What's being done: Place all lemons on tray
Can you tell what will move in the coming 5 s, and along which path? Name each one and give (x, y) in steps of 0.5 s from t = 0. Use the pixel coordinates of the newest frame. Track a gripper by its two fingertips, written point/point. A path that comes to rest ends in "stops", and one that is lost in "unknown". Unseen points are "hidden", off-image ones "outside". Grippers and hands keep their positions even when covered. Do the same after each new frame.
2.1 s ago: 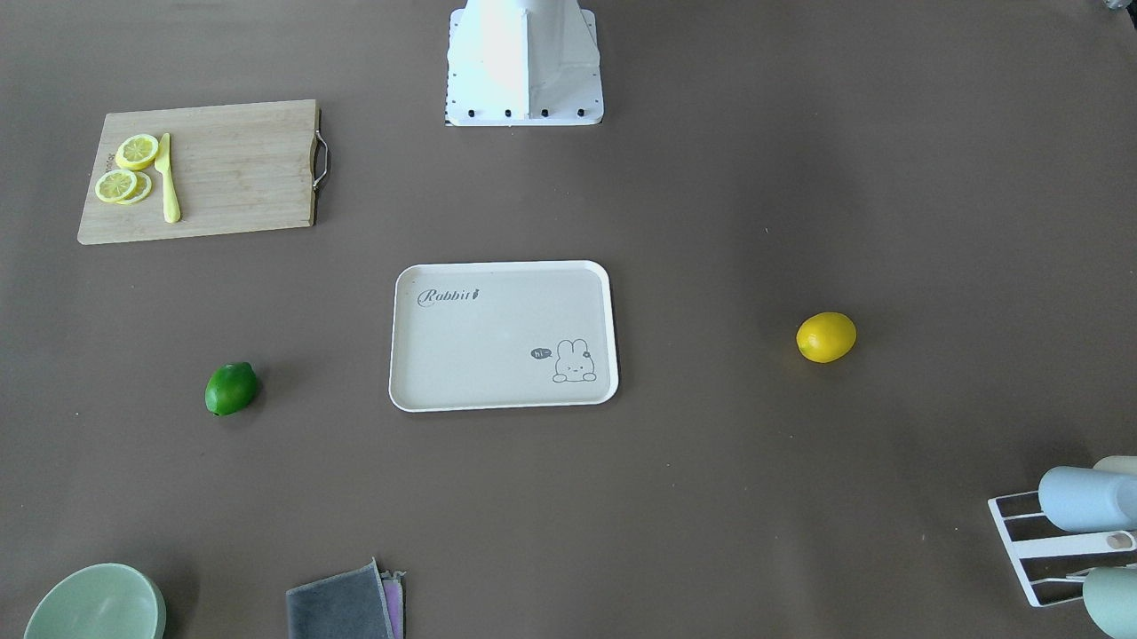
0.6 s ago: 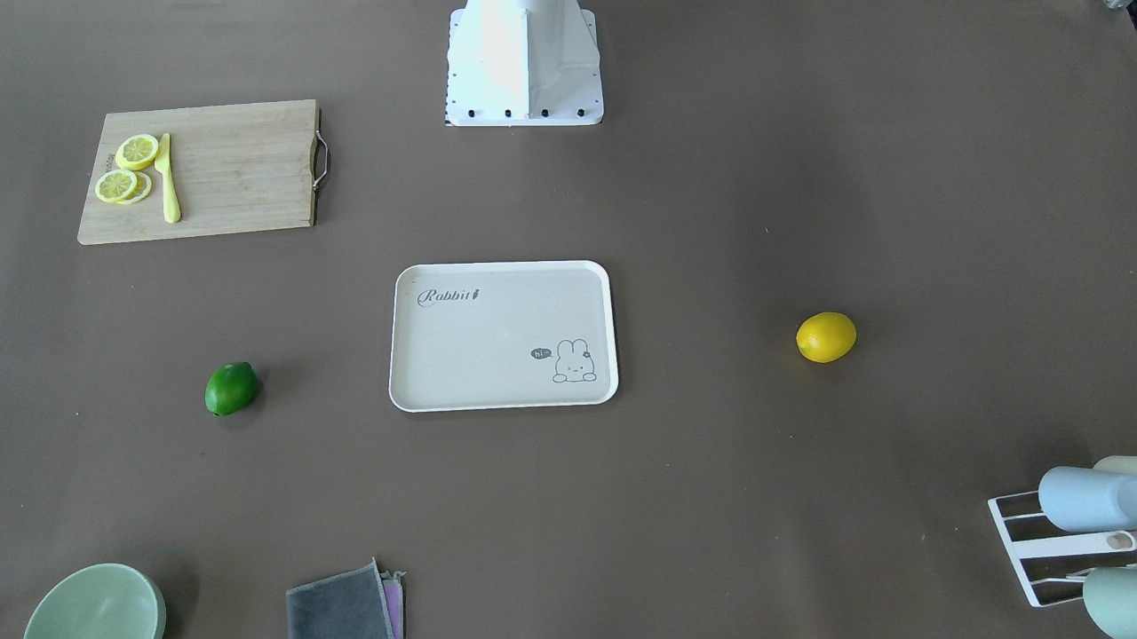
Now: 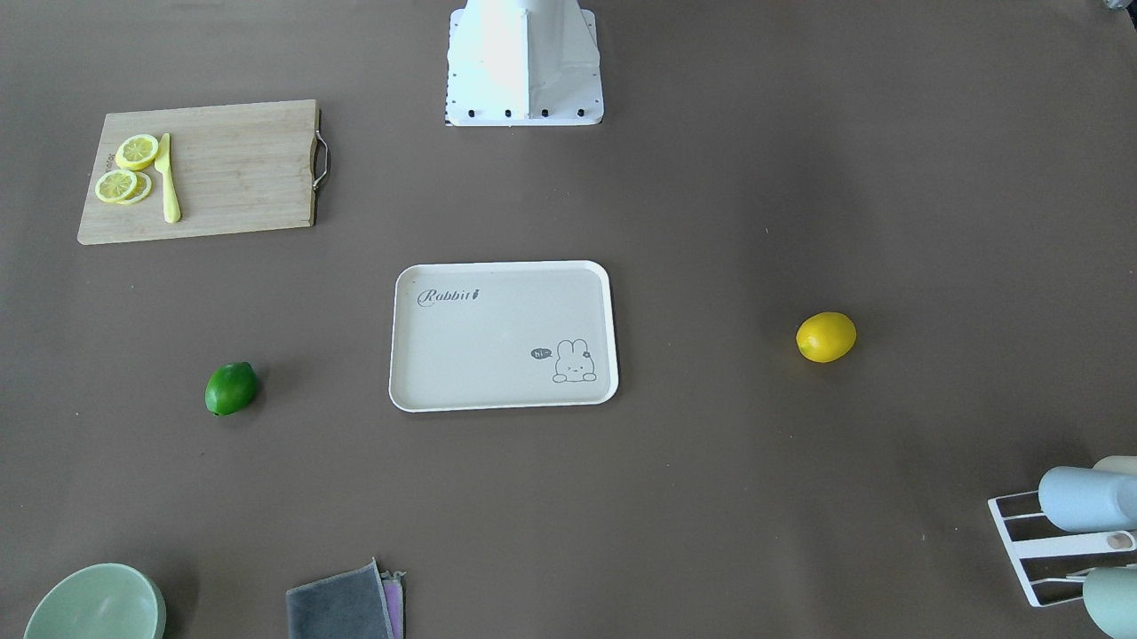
robot's left gripper: outside outside outside outside outside outside outside/(1114, 273) (1095, 305)/(1034, 299) (1083, 313)/(1021, 306) stops
robot's right gripper: outside outside outside outside (60, 318)/outside (209, 359)/(146, 348) (237, 385)/(175, 371) (248, 387)/(187, 372) (260, 384)/(200, 369) (260, 391)/(217, 381) (260, 406)/(223, 397)

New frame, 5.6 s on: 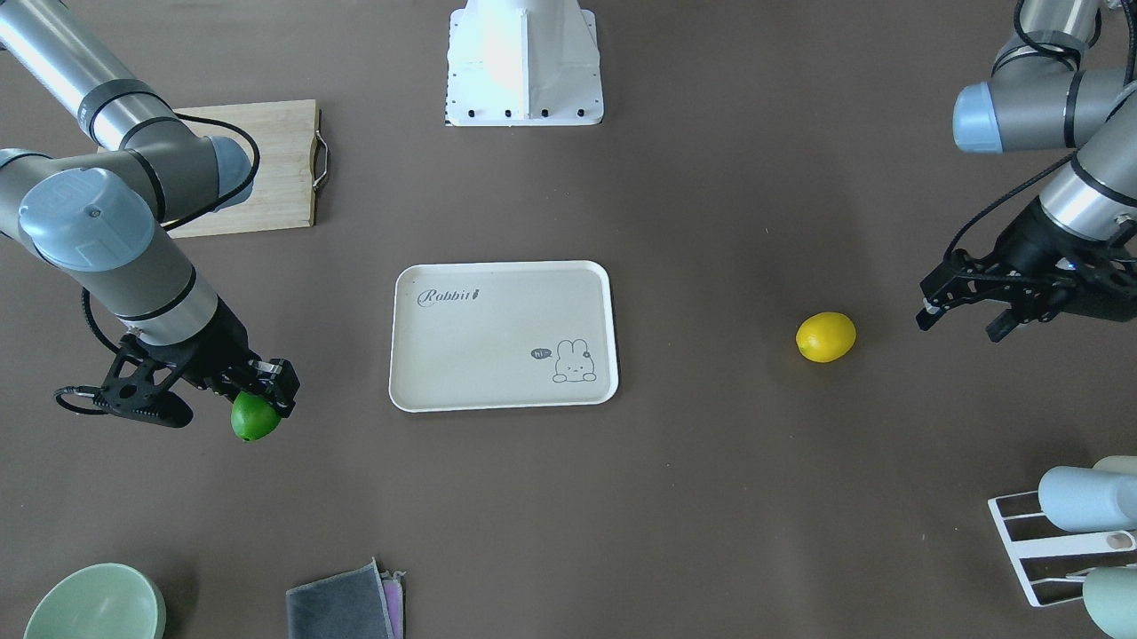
green lime: (256, 414) (259, 390) (261, 367) (270, 353) (286, 347) (303, 342) (319, 336) (335, 329) (351, 322) (370, 325) (405, 343)
yellow lemon: (826, 337) (826, 337) (826, 337) (826, 337) (826, 337) (826, 337) (816, 337) (787, 336) (758, 336) (679, 330) (629, 324)
robot's left gripper: (992, 336)/(926, 325) (968, 351)/(900, 322) (893, 354)/(837, 312) (837, 364)/(796, 314) (831, 372)/(794, 321) (837, 371)/(800, 320) (841, 371)/(804, 321) (844, 367)/(810, 323) (784, 356)/(752, 320) (685, 344)/(644, 318) (626, 333)/(580, 318)
robot's right gripper: (286, 413)/(247, 406) (293, 408)/(253, 402) (296, 368)/(253, 360) (298, 356)/(256, 348) (293, 358)/(252, 349) (315, 353)/(273, 344) (358, 336)/(317, 329) (376, 329)/(336, 321) (382, 327)/(342, 320) (394, 325)/(354, 320) (436, 350)/(396, 348)

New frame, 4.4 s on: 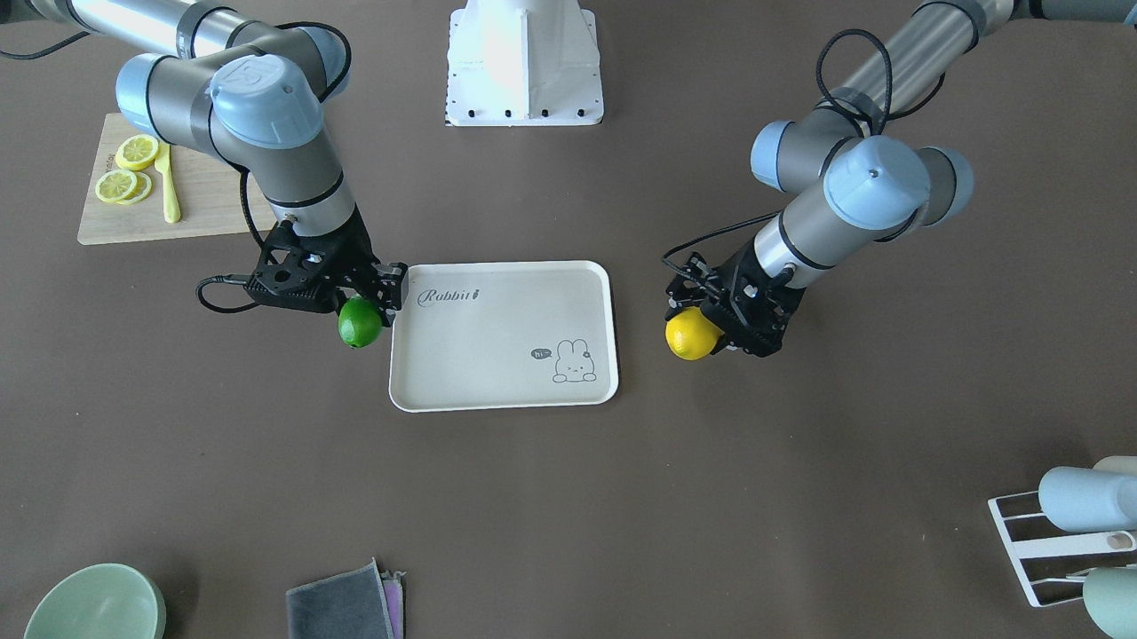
green lime: (361, 319) (396, 338) (430, 357) (435, 352) (440, 348) stops
yellow lemon: (693, 332) (642, 326) (593, 319) (581, 314) (569, 308) (562, 313) (563, 316) (563, 314) stops
robot's left gripper: (711, 348)/(672, 318) (632, 333)/(587, 316) (610, 327)/(565, 314) (587, 315)/(542, 302) (582, 313)/(538, 300) (588, 318)/(543, 304) (601, 318)/(540, 297) (680, 337)/(611, 319) (831, 362)/(753, 351) (1028, 334)/(952, 327) outside/(1116, 252)
robot's right gripper: (389, 325)/(350, 319) (423, 342)/(383, 339) (457, 358)/(418, 359) (464, 353)/(425, 354) (465, 351)/(427, 351) (476, 344)/(425, 343) (476, 348)/(413, 347) (407, 379)/(338, 380) (263, 431)/(186, 431) (85, 420)/outside outside

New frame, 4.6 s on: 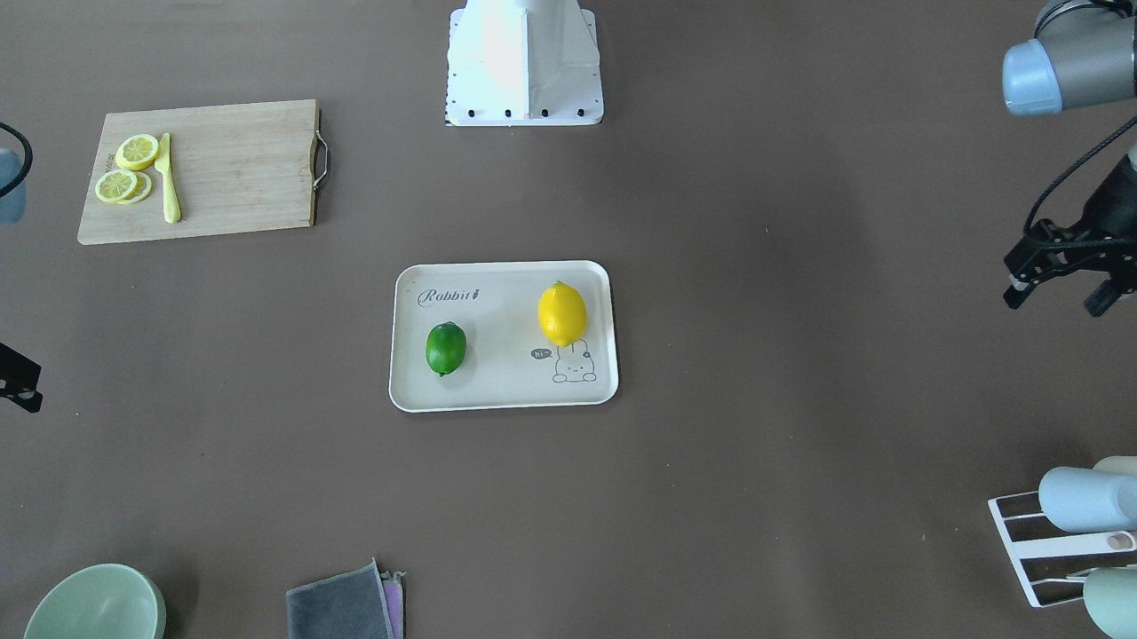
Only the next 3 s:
robot's left gripper: (1086, 311)/(1010, 304) outside outside stops
robot's right gripper: (36, 406)/outside outside outside outside outside stops

